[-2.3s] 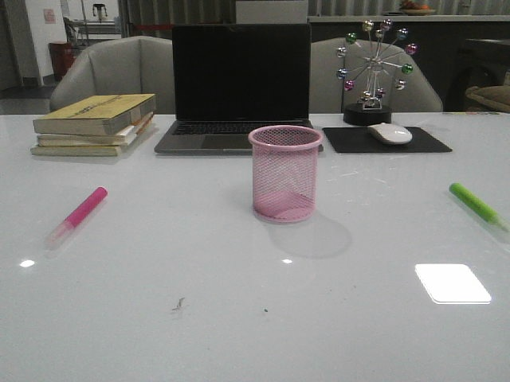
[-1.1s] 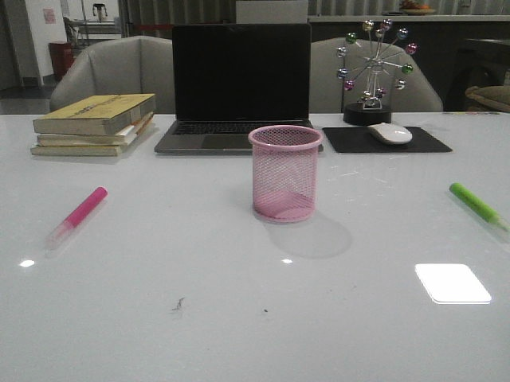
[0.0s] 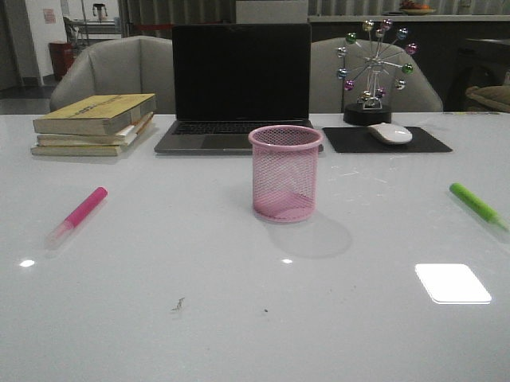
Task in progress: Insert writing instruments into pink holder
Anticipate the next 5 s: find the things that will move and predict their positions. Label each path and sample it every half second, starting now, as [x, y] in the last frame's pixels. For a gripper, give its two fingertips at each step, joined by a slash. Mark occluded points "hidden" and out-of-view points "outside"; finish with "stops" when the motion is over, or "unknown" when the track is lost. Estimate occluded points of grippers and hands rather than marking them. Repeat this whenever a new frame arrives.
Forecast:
green highlighter pen: [480, 208] [480, 208] [480, 208] [480, 208] [480, 208] [480, 208] [480, 208] [481, 208] [482, 183] [434, 73] [340, 40]
robot's right gripper: outside outside outside outside outside [472, 133]/outside [459, 191]/[496, 191] [455, 203]/[485, 203] [456, 196]/[478, 196] [424, 32]/[446, 31] outside

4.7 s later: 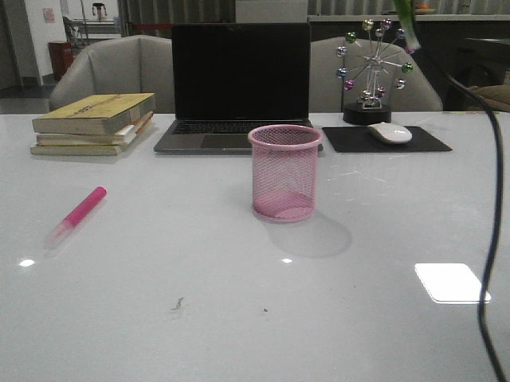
green highlighter pen: [406, 15] [300, 56] [297, 134] [279, 159] [284, 158] stops
pink highlighter pen: [76, 217] [76, 217] [76, 217] [76, 217] [76, 217] [76, 217] [76, 217] [76, 217] [76, 217] [76, 217] [85, 210]
robot's left gripper: outside outside outside outside outside outside outside [34, 35]/[73, 37] [66, 162]/[101, 163] [72, 200]/[106, 200] [80, 206]/[104, 206]
robot's right gripper: outside [287, 4]/[307, 6] [285, 85]/[304, 85] [286, 70]/[312, 71] outside outside outside outside outside outside outside

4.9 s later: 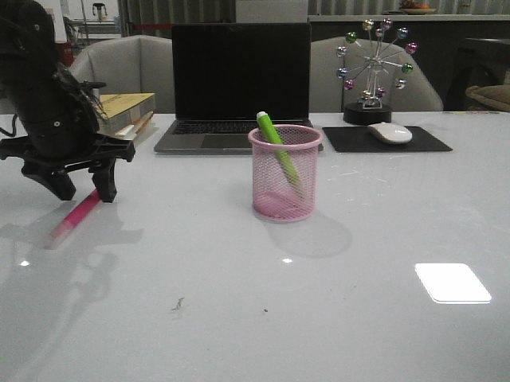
pink highlighter pen: [76, 217] [108, 191] [139, 164] [197, 120] [261, 73] [275, 90] [272, 124] [280, 155] [278, 161] stops
robot's left gripper: [76, 203]/[108, 203] [85, 208]/[100, 208] [145, 165]/[159, 165] [229, 15]/[243, 13] outside [282, 42]/[297, 40] [286, 70]/[301, 69] [289, 50]/[314, 48] outside outside outside

